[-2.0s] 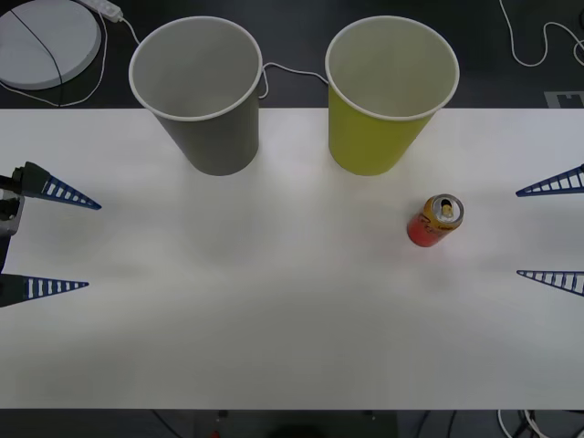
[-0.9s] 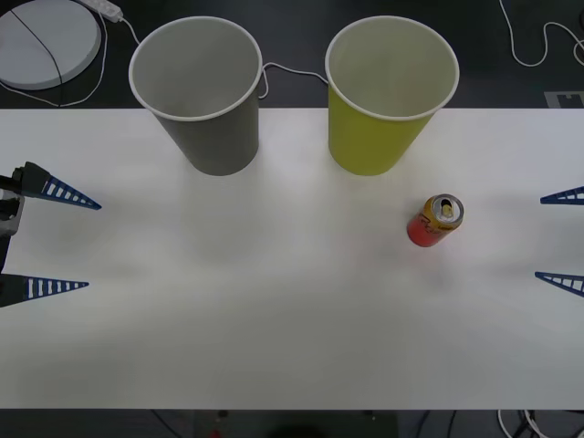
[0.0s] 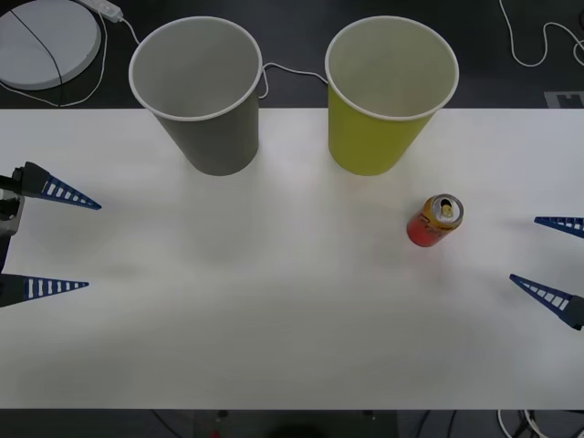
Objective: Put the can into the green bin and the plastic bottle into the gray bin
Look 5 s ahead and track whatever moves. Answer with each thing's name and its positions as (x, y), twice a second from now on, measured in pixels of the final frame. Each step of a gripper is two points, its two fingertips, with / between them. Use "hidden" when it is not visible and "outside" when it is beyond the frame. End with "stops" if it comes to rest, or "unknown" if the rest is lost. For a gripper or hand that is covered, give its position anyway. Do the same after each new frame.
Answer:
red and yellow Coca-Cola can: (435, 221) (435, 221) (435, 221) (435, 221) (435, 221) (435, 221) (432, 221) (443, 221) (470, 229) (503, 227) (537, 182)
robot's right gripper: (513, 277)/(535, 223) (479, 272)/(508, 227) (443, 269)/(474, 228) (422, 257)/(455, 218) (402, 242)/(436, 206) (394, 234)/(430, 199) (408, 221)/(419, 211) (418, 222)/(425, 212) (445, 233)/(452, 221) (477, 240)/(483, 226) (511, 209)/(516, 195)

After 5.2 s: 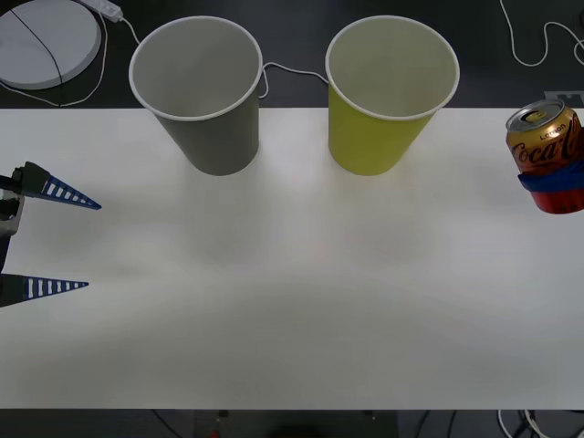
red and yellow Coca-Cola can: (550, 157) (516, 112) (481, 67) (447, 35) (415, 27) (392, 66) (372, 115) (363, 118) stops
robot's right gripper: (520, 180)/(527, 166) (509, 128)/(517, 115) (470, 78)/(478, 67) (426, 52)/(436, 41) (392, 44)/(402, 34) (385, 49)/(404, 27) (384, 60)/(420, 14) (417, 55)/(449, 9) (464, 90)/(483, 32) (502, 146)/(506, 76) (521, 208)/(516, 134)

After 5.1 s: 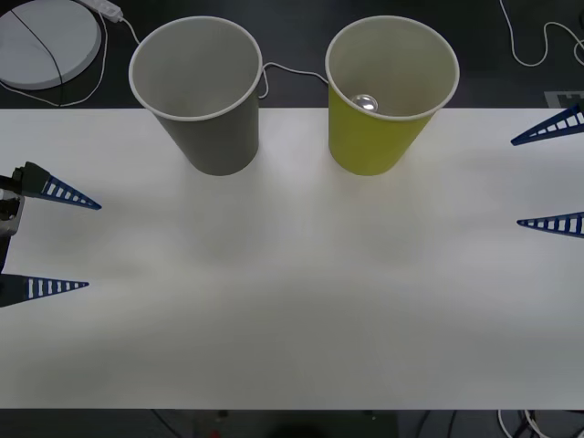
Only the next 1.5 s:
robot's right gripper: (522, 215)/(516, 141) (515, 245)/(508, 172) (502, 269)/(498, 198) (496, 277)/(491, 206)

